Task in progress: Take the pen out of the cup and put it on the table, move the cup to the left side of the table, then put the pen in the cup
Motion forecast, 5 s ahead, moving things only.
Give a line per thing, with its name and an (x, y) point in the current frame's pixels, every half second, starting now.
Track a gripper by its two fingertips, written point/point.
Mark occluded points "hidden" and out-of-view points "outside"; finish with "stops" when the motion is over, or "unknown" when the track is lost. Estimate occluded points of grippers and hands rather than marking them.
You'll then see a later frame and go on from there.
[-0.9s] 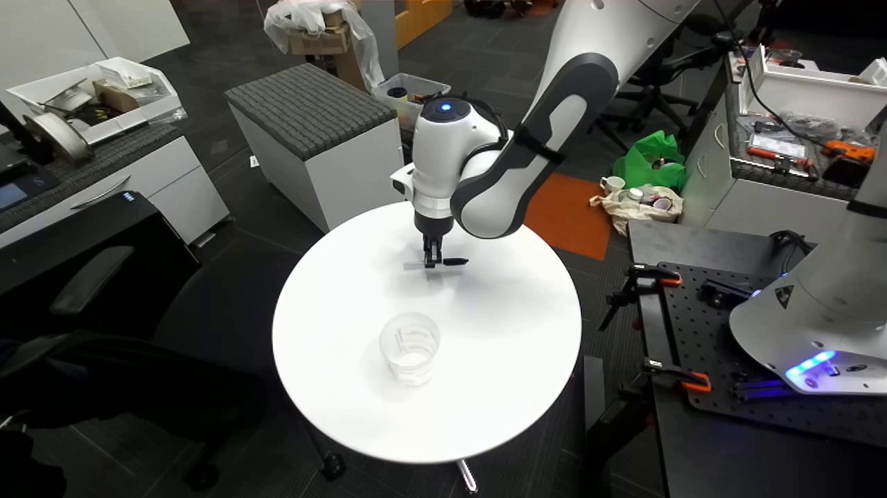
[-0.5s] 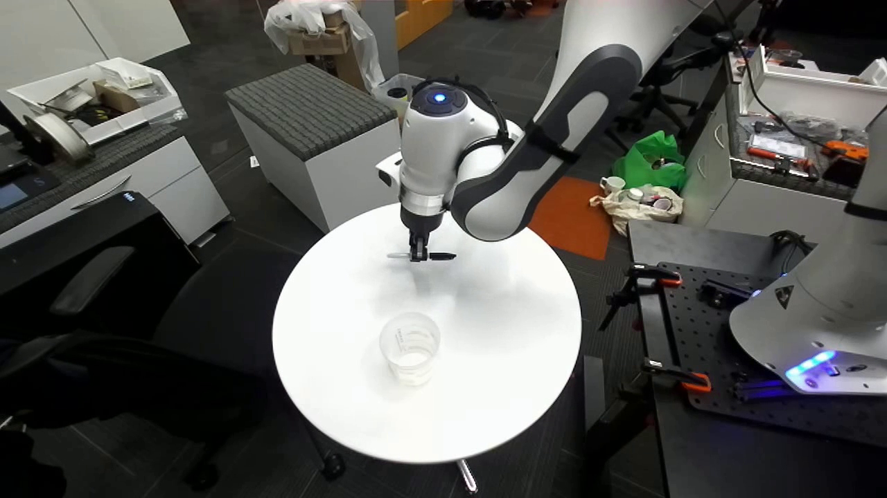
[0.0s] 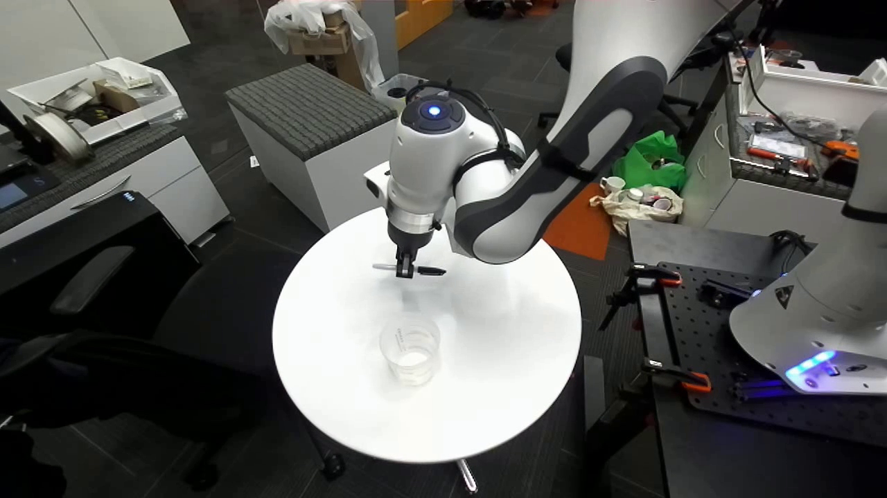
gray marker pen with black cap: (409, 268) (405, 274) (396, 271) (388, 273) (383, 283) (378, 293) (374, 303) (375, 313) (379, 323) (387, 332) (405, 340)
gripper: (402, 265)/(401, 271) (396, 270)/(395, 276) (389, 266)/(388, 272) (379, 265)/(377, 272) (375, 275)/(373, 283) (370, 286)/(368, 295) (368, 298)/(366, 306) (364, 307)/(362, 315) (370, 321)/(367, 329) (381, 327)/(377, 336) (395, 311)/(379, 349)

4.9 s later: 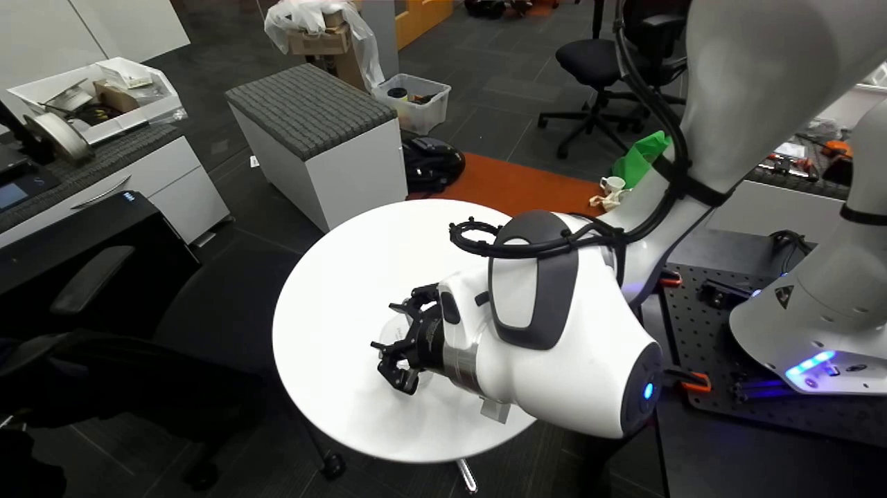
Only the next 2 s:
gripper: (393, 313)/(379, 348) (401, 297)/(375, 353) (396, 271)/(366, 325) (404, 255)/(376, 304) (414, 241)/(385, 283)

